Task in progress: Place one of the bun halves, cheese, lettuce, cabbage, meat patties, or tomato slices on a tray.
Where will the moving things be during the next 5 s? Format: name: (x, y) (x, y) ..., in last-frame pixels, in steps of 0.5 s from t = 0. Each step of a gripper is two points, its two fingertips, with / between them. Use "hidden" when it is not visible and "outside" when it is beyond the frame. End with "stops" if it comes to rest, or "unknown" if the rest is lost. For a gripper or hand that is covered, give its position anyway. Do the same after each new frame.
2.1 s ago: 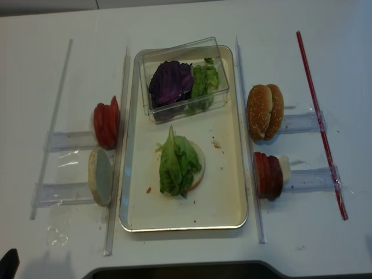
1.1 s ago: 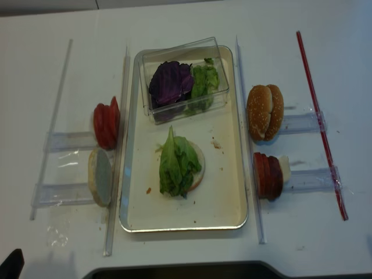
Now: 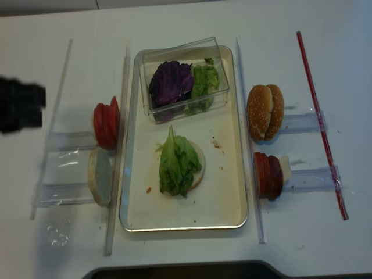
red tomato slice: (115, 118) (115, 118) (115, 118) (115, 118) (115, 118) (115, 118) (114, 118) (113, 108) (112, 88) (127, 103) (156, 148)
black robot gripper: (40, 125)/(7, 131) (82, 89)/(52, 89) (116, 100)/(88, 95) (126, 115)/(100, 110) (130, 123)/(105, 119) (127, 124)/(108, 120) (120, 121)/(111, 119) (116, 110)/(111, 109) (115, 91)/(110, 90) (131, 108)/(125, 108) (158, 151)/(153, 151)

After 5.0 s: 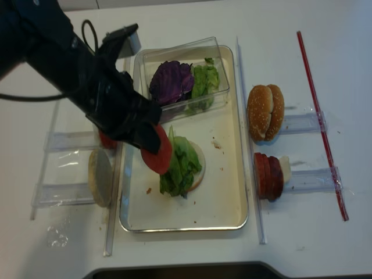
red tomato slice: (156, 148) (169, 150) (176, 149) (183, 148) (183, 148) (183, 152) (180, 154) (175, 154) (175, 158) (173, 161) (172, 162)
black robot gripper: (158, 151)/(153, 151) (169, 154)/(165, 154) (177, 152)/(173, 153) (184, 151)/(179, 152) (184, 151)/(179, 152) (184, 155)/(178, 156) (183, 155)/(174, 159) (182, 152)/(169, 158) (181, 159)/(166, 165) (175, 159)/(159, 163) (172, 157)/(156, 159)

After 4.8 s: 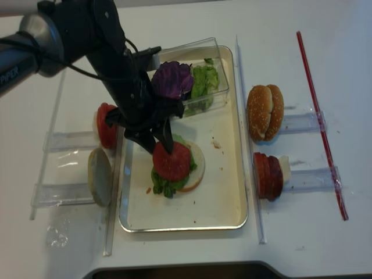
black robot gripper: (170, 153)/(155, 156) (173, 161)/(157, 162) (177, 160)/(158, 159) (173, 135)/(149, 134) (141, 105)/(114, 99) (58, 53)/(26, 55) (31, 119)/(0, 123) (27, 200)/(0, 203) (33, 243)/(0, 243) (32, 252)/(0, 252) (31, 254)/(0, 254)

